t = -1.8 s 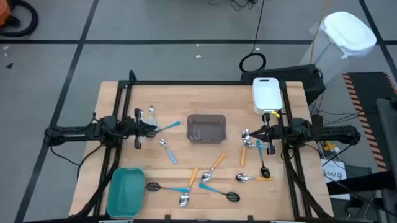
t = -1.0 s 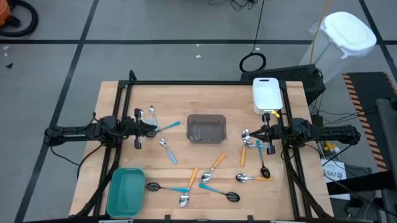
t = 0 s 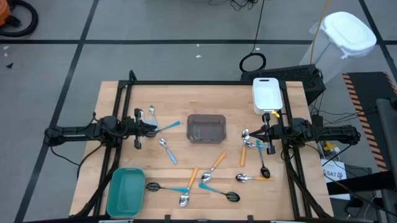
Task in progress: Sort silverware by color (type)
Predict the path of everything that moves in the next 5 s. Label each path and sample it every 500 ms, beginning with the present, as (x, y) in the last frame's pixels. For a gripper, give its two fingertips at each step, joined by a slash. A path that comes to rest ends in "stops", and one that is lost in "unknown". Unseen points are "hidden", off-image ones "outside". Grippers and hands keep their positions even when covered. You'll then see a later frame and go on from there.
robot's right gripper: (249, 135)/(249, 135) (249, 135)/(249, 135) (249, 135)/(249, 135) (251, 133)/(251, 133) (255, 125)/(255, 125) (245, 122)/(245, 122) (233, 128)/(233, 128) (228, 143)/(228, 143) (222, 152)/(222, 152) (219, 156)/(219, 156) (217, 161)/(217, 161)

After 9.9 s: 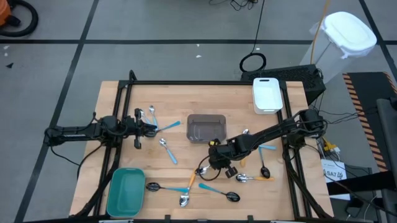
metal spoon with wooden handle: (213, 165) (213, 161) (212, 157) (214, 154) (218, 150) (222, 143) (225, 135) (228, 128) (231, 121) (235, 114) (238, 106)
robot's right gripper: (215, 163)/(214, 162) (214, 160)/(213, 158) (214, 156)/(213, 154) (215, 154)/(214, 152) (218, 149)/(218, 147) (222, 143)/(222, 141) (225, 135)/(224, 133) (228, 129)/(228, 127) (232, 122)/(232, 119) (235, 115)/(235, 112) (239, 107)/(239, 105)

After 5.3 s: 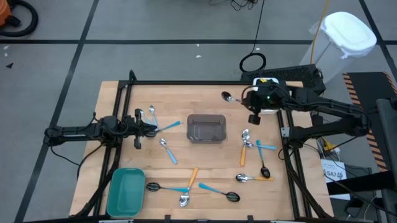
metal spoon with wooden handle: (241, 102) (248, 94) (254, 89) (258, 86) (261, 84) (263, 85) (265, 86) (267, 87) (267, 89) stops
robot's right gripper: (242, 103)/(242, 101) (249, 95)/(250, 93) (254, 90)/(255, 89) (259, 86)/(260, 85) (263, 85)/(265, 83) (265, 87)/(266, 85) (268, 87)/(269, 86) (267, 89)/(269, 88) (267, 91)/(269, 90) stops

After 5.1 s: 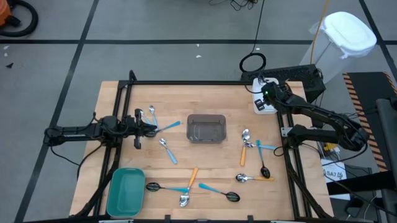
metal spoon with wooden handle: (267, 91) (267, 92) (266, 93) (266, 93) (264, 96) stops
robot's right gripper: (267, 94)/(269, 93) (268, 95)/(269, 94) (267, 96)/(269, 95) (267, 96)/(270, 94) (266, 96)/(271, 93) (267, 96)/(273, 94) (259, 99)/(263, 95) (249, 106)/(253, 102) (237, 117)/(239, 111) (225, 128)/(226, 122) (210, 148)/(209, 141)

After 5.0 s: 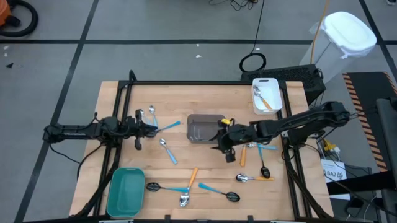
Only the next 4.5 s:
metal spoon with wooden handle: (189, 188) (189, 188) (189, 188) (189, 188) (188, 186) (186, 182) (190, 178) (194, 174) (198, 168) (200, 159)
robot's left gripper: (157, 129)/(157, 129) (161, 132)/(161, 132) (168, 136)/(168, 136) (173, 138)/(173, 138) (175, 139)/(175, 139) (175, 139)/(175, 139) (175, 139)/(175, 139) (177, 138)/(177, 138) (179, 137)/(179, 138) (182, 136)/(181, 142)
robot's right gripper: (210, 148)/(209, 141) (198, 164)/(195, 158) (195, 178)/(192, 172) (194, 181)/(191, 176) (194, 179)/(191, 174) (196, 174)/(194, 172) (200, 172)/(199, 171) (205, 164)/(204, 163) (211, 158)/(211, 158) (209, 155)/(209, 155)

